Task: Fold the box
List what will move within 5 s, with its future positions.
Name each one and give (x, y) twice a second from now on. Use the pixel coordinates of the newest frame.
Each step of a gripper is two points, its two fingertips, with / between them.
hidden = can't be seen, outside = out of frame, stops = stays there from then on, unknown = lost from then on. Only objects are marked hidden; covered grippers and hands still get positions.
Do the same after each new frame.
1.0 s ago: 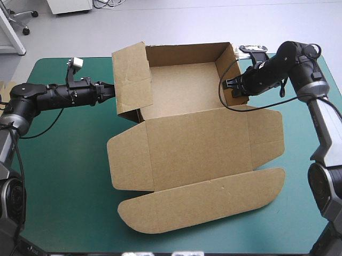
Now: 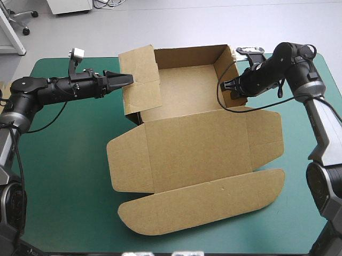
brown cardboard box: (194, 142) (194, 144) (191, 147) (183, 144) (175, 141) (168, 138) (178, 141) (183, 143) (182, 141) (181, 139) (171, 139)
left gripper: (133, 77)/(133, 81) (136, 80)/(136, 84) (142, 89)/(142, 93) (135, 89)/(136, 92) (128, 89)/(129, 91) (121, 90)/(123, 90) (130, 89)/(132, 89) (133, 90)/(136, 90) (132, 89)/(134, 90) (128, 90)/(131, 90) (120, 85)/(124, 85)
right gripper: (227, 90)/(230, 90) (224, 93)/(228, 92) (219, 97)/(222, 96) (213, 96)/(217, 95) (208, 95)/(211, 94) (203, 94)/(206, 93) (208, 95)/(211, 94) (211, 95)/(214, 95) (211, 94)/(214, 93) (212, 93)/(215, 93) (209, 96)/(212, 96)

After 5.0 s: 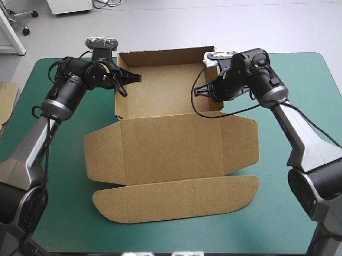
brown cardboard box: (171, 139) (170, 148) (174, 152) (174, 156) (174, 160) (174, 163) (175, 163) (175, 163) (175, 163) stops
left gripper: (121, 84)/(125, 84) (117, 95)/(121, 95) (122, 99)/(126, 99) (125, 103)/(128, 103) (127, 107)/(131, 107) (129, 111)/(133, 111) (129, 112)/(133, 112) (130, 113)/(133, 113) (129, 109)/(132, 109) (127, 102)/(131, 102) (126, 95)/(129, 95)
right gripper: (209, 96)/(213, 96) (207, 102)/(210, 101) (208, 105)/(211, 105) (208, 109)/(211, 109) (207, 113)/(211, 113) (207, 116)/(210, 116) (207, 116)/(210, 116) (207, 116)/(210, 116) (206, 111)/(210, 111) (205, 104)/(209, 103) (204, 96)/(208, 95)

